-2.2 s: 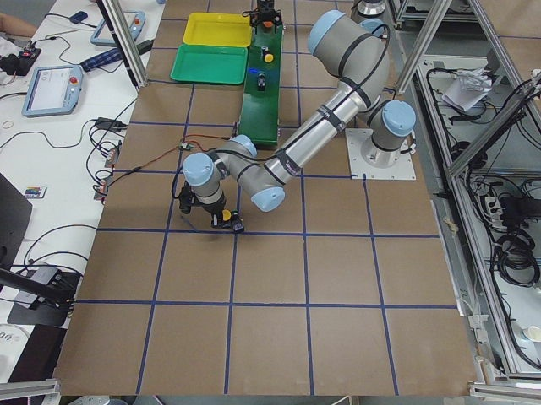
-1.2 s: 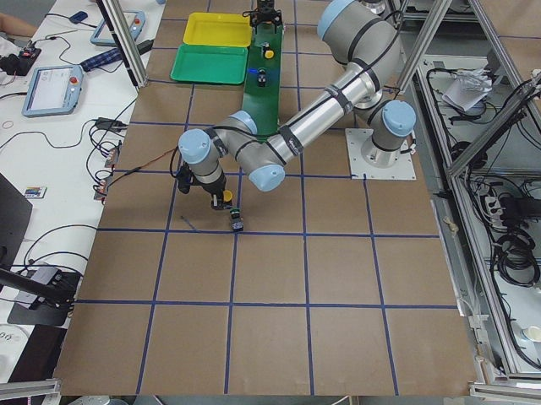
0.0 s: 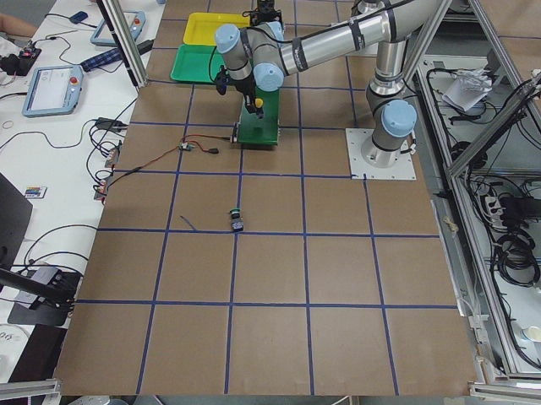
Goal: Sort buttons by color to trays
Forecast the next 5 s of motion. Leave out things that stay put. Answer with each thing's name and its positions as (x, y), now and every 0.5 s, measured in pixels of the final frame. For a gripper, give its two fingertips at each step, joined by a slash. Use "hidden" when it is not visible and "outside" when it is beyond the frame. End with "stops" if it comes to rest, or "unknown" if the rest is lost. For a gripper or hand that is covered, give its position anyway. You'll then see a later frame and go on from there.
yellow push button: (256, 105) (254, 101) (254, 105) (256, 100) (256, 96) (256, 92) (256, 90) hidden hidden (258, 81) (258, 80)
yellow push button: hidden hidden hidden hidden hidden hidden hidden (232, 24) (231, 29) (230, 35) (229, 37)
robot's left gripper: (256, 113)/(256, 106) (253, 107)/(253, 101) (252, 113)/(253, 106) (258, 110)/(258, 94) (259, 98)/(258, 82) (257, 91)/(258, 75) (244, 127)/(244, 109) (243, 177)/(248, 157) (236, 209)/(247, 190) (230, 230)/(244, 212) (228, 231)/(242, 213)
robot's right gripper: (275, 34)/(258, 35) (275, 34)/(258, 35) (275, 34)/(258, 35) (275, 34)/(258, 35) (273, 36)/(259, 36) (268, 36)/(262, 36) (251, 30)/(245, 30) (235, 31)/(228, 30) (242, 28)/(226, 27) (259, 26)/(241, 25) (272, 34)/(254, 34)

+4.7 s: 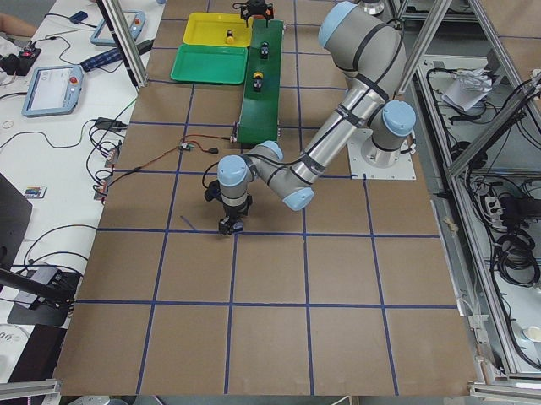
yellow push button: (258, 81) (258, 79) (258, 77) hidden hidden hidden hidden (260, 64) (260, 62) (260, 60) (260, 57)
green push button: (237, 220) (238, 220) (240, 215) (246, 172) (252, 130) (256, 114) (258, 111) (260, 108) (260, 105) (260, 102) (260, 100)
green push button: (265, 50) (265, 48) (265, 45) (265, 43) (265, 40) hidden hidden hidden hidden hidden (235, 57)
robot's left gripper: (230, 232)/(244, 214) (229, 229)/(241, 215) (236, 216)/(242, 207) (239, 164)/(244, 156) (249, 130)/(250, 122) (257, 115)/(255, 107) (259, 116)/(256, 105) (254, 102)/(250, 85) (258, 67)/(254, 51) (266, 50)/(262, 34) (267, 51)/(264, 35)
robot's right gripper: (267, 29)/(249, 28) (274, 37)/(257, 37) (276, 41)/(258, 40) (276, 42)/(258, 41) (276, 42)/(258, 41) (276, 42)/(258, 41) (273, 42)/(258, 41) (268, 42)/(261, 42) (250, 39)/(243, 38) (237, 45)/(231, 44) (238, 48)/(230, 47)

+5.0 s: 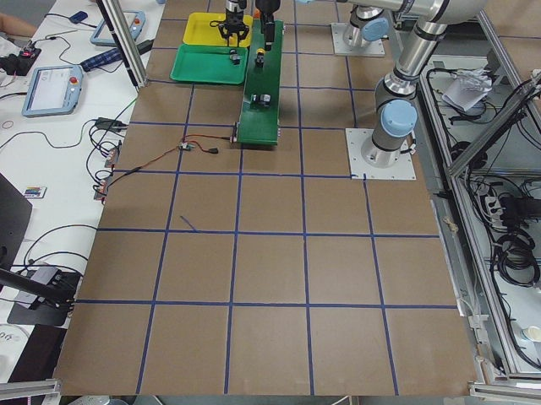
green push button: (260, 100) (261, 96) (261, 93) (261, 90) (262, 87) (262, 85) (262, 82) (262, 79) (263, 76) (263, 73) (264, 71)
robot's right gripper: (238, 48)/(230, 47) (245, 42)/(227, 40) (257, 34)/(239, 32) (268, 32)/(251, 30) (272, 35)/(255, 34) stops

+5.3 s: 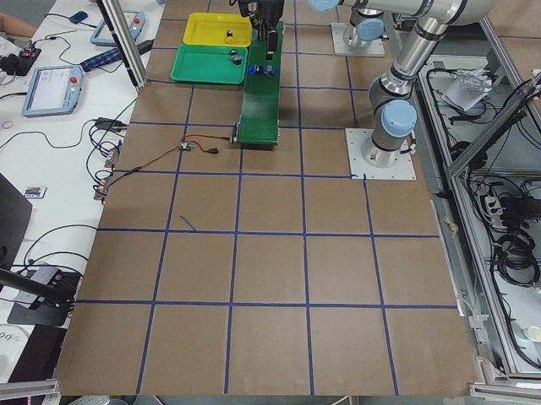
green push button: (264, 69) (264, 67) (264, 65) (264, 62) (264, 60) (265, 57) (265, 55) (265, 52) (265, 49) (266, 47) (266, 45)
robot's right gripper: (268, 38)/(259, 37) (261, 33)/(255, 33) (246, 26)/(240, 26) (243, 23)/(236, 23) (248, 18)/(232, 17) (255, 12)/(237, 12) (264, 20)/(247, 19) (266, 25)/(250, 20) (262, 26)/(253, 17) stops

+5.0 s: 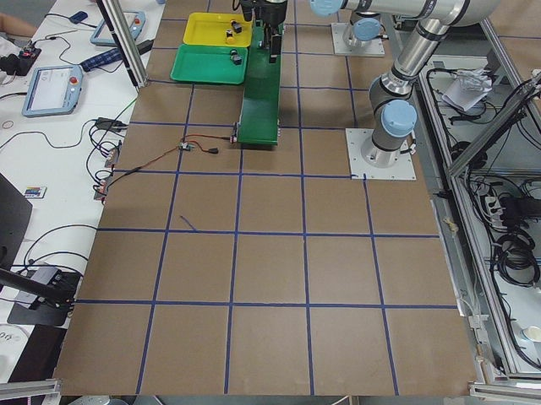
green push button: (266, 45) (266, 43) (266, 41) (266, 39) (266, 37) (265, 35) (254, 34) (244, 33) (234, 36) (227, 53) (221, 66)
robot's right gripper: (258, 27)/(258, 17) (259, 28)/(258, 18) (259, 30)/(258, 20) (264, 36)/(262, 26) (268, 40)/(266, 30) (270, 42)/(268, 32) (270, 41)/(269, 36) (260, 35)/(259, 30) (234, 41)/(234, 35) (227, 55)/(227, 47) (229, 44)/(230, 31)

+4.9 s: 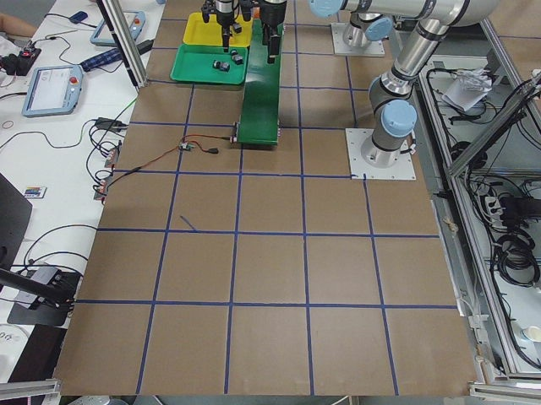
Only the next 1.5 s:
robot's right gripper: (228, 51)/(228, 38) (240, 17)/(240, 5) outside outside

